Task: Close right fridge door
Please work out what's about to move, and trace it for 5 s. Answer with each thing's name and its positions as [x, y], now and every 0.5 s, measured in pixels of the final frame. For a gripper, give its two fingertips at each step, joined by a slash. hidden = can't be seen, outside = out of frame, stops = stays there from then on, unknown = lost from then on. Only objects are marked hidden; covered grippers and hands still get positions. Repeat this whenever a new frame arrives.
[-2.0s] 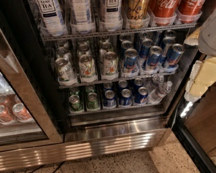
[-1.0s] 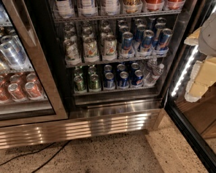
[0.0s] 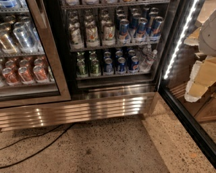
steel-framed glass fridge door: [191, 72] [179, 62] [162, 51] [122, 46] [100, 48] [93, 51] [84, 56] [78, 59] stops
robot gripper: [185, 42]/[189, 100] [185, 42]/[189, 100] [184, 42]/[189, 99] [184, 42]/[189, 100] [184, 42]/[188, 100] [183, 42]/[188, 99] [184, 42]/[189, 100] [184, 44]/[188, 98] [182, 48]/[186, 95] [182, 54]/[184, 87] [181, 60]/[183, 78]

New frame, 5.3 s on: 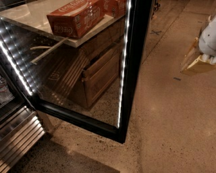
steel-framed glass fridge door: [78, 59] [78, 59] [78, 59] [81, 59] [90, 59] [99, 59] [127, 62] [149, 71] [103, 69] [125, 57] [134, 62]
robot gripper: [181, 65]/[182, 73] [176, 69]/[177, 75] [171, 73]/[172, 78] [166, 76]/[168, 80] [161, 77]/[163, 80] [156, 77]/[158, 81] stops

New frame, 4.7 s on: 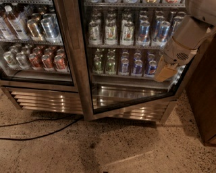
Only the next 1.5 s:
steel-framed glass fridge door: [133, 53] [134, 61] [134, 61] [136, 62]

